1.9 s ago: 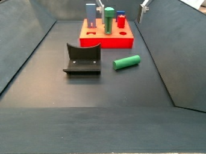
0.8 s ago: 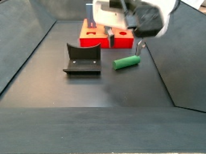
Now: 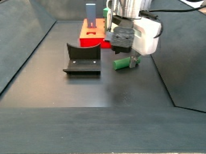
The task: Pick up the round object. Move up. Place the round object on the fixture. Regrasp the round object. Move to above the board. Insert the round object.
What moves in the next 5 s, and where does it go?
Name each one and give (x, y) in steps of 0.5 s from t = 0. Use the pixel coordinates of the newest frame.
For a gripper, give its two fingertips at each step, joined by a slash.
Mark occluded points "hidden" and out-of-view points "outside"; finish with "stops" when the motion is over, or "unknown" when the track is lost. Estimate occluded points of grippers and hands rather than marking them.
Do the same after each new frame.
green cylinder: (127, 62) (127, 62) (127, 62) (126, 64) (126, 63) (127, 55) (129, 43) (132, 26) (127, 14) (115, 7) (104, 5)
gripper: (117, 54)/(131, 66) (118, 59)/(128, 70) (119, 61)/(128, 73) (120, 63)/(125, 69) (119, 64)/(124, 69) (119, 58)/(124, 63) (121, 44)/(126, 49) (123, 28)/(129, 33) (120, 15)/(127, 19) (107, 11)/(117, 14) (96, 9)/(108, 12)

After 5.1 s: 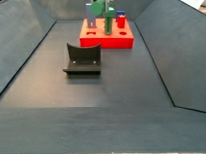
green cylinder: (102, 4) (94, 8) (86, 12) (82, 19) (84, 32) hidden hidden (83, 55) stops
gripper: (94, 9)/(106, 11) (84, 17)/(97, 19) (77, 20)/(91, 20) (76, 23)/(89, 23) (78, 41)/(90, 41) (78, 57)/(89, 57) (71, 61)/(94, 61) (68, 49)/(93, 48) (65, 35)/(92, 35) (66, 12)/(93, 11) (67, 5)/(94, 3)

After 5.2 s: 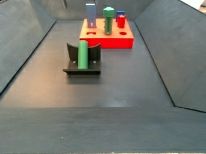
green cylinder: (83, 55) (83, 55) (83, 55) (83, 55) (83, 55) (83, 55) (83, 55) (83, 55) (83, 53) (84, 45) (83, 25)
gripper: (67, 6)/(94, 4) (67, 7)/(94, 4) (67, 6)/(95, 4) (67, 4)/(96, 3) (67, 5)/(96, 3) (71, 25)/(98, 23) (73, 42)/(97, 41) (73, 51)/(96, 50) (77, 51)/(92, 51) (78, 40)/(90, 40) (77, 19)/(90, 20)

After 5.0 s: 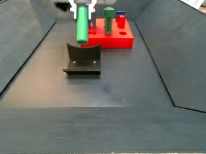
green cylinder: (83, 25) (83, 4) hidden hidden hidden hidden hidden (110, 2) (109, 8) (108, 11) (108, 13)
gripper: (77, 19)/(90, 20) outside outside outside outside outside outside outside (104, 1)/(112, 2) (104, 8)/(112, 9) (104, 11)/(112, 13)

